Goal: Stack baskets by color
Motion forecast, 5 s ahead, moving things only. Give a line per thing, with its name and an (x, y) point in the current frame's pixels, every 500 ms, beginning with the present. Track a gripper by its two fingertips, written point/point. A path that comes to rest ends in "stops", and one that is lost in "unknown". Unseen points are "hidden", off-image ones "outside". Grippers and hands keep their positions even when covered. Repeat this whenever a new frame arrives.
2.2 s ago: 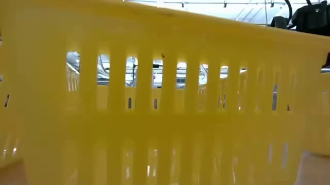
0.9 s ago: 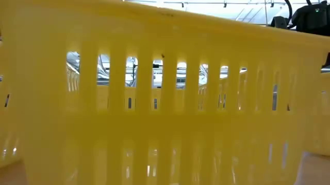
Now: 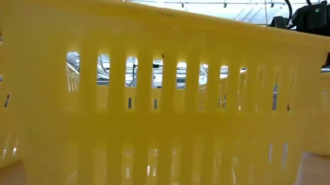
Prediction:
right gripper: outside outside outside outside outside (219, 57)/(234, 57) (199, 61)/(215, 60) (185, 58)/(209, 57) (180, 75)/(212, 72) (181, 85)/(211, 82) (183, 91)/(207, 89)

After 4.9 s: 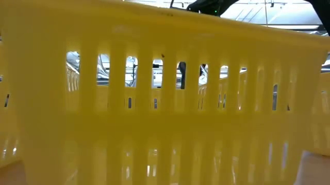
clear plastic basket: hidden (196, 84) (209, 69) (227, 46) (250, 23) hidden hidden hidden hidden hidden hidden
right gripper: (183, 92)/(209, 90) (187, 82)/(196, 81) (180, 70)/(188, 70) (199, 44)/(207, 44) (211, 28)/(221, 28) (232, 39)/(241, 39) (249, 52)/(258, 52) (258, 67)/(267, 67) (253, 77)/(268, 77) (244, 72)/(268, 72) (229, 69)/(255, 67)

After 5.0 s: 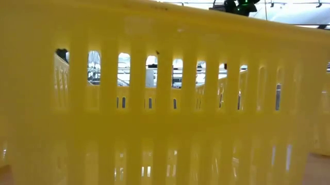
gray basket: hidden hidden hidden hidden hidden hidden (209, 87) (195, 81) (171, 71) (166, 78) (180, 93)
right gripper: (229, 69)/(255, 67) (215, 71)/(237, 69) (204, 80)/(229, 80) (202, 90)/(225, 90) (203, 101)/(223, 101) (208, 105)/(220, 105) (205, 95)/(214, 95) (188, 80)/(197, 79) (167, 67)/(175, 65) (167, 79)/(174, 77) (177, 89)/(190, 89)

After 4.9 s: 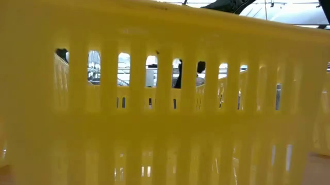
gray basket: (180, 92) (176, 95) (176, 98) stops
right gripper: (174, 90)/(188, 90) (186, 87)/(197, 85) (186, 86)/(197, 85) (186, 71)/(202, 71) (186, 57)/(206, 57) (195, 55)/(215, 55) (204, 53)/(223, 53) (211, 51)/(229, 51) stops
left gripper: outside outside outside outside outside outside outside (75, 74)/(90, 68) (88, 82)/(103, 76) (97, 89)/(113, 83) (101, 92)/(116, 85)

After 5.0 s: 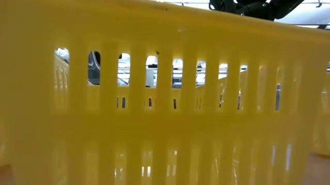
gray basket: hidden hidden hidden (139, 86) (157, 64) (179, 73) (174, 81) (173, 85) (171, 84) (167, 81) (166, 82)
right gripper: (211, 51)/(229, 51) (211, 51)/(229, 51) (211, 51)/(229, 51) (213, 51)/(231, 51) (224, 49)/(242, 49) (228, 49)/(246, 49) stops
left gripper: (101, 92)/(116, 85) (106, 92)/(119, 85) (111, 90)/(120, 85) (118, 78)/(124, 77) (139, 62)/(146, 60) (159, 66)/(166, 64) (157, 68)/(166, 67) (158, 66)/(168, 64) (158, 66)/(168, 64) (157, 69)/(166, 67) (157, 71)/(165, 69)

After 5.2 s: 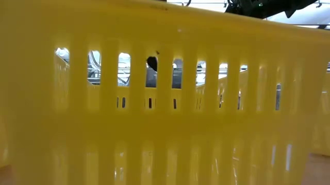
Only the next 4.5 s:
gray basket: (166, 82) (165, 89) stops
right gripper: (228, 49)/(246, 49) (228, 49)/(246, 49) (228, 49)/(246, 49) (228, 49)/(246, 49) (228, 49)/(246, 49) (228, 49)/(246, 49) (206, 46)/(224, 46) (186, 43)/(204, 43) (174, 41)/(192, 41) (173, 41)/(191, 41)
left gripper: (157, 72)/(165, 69) (151, 68)/(164, 64) (124, 78)/(144, 62) (98, 87)/(124, 59) (95, 85)/(125, 63) (93, 72)/(111, 59) (75, 68)/(95, 57) (64, 66)/(85, 57) outside outside

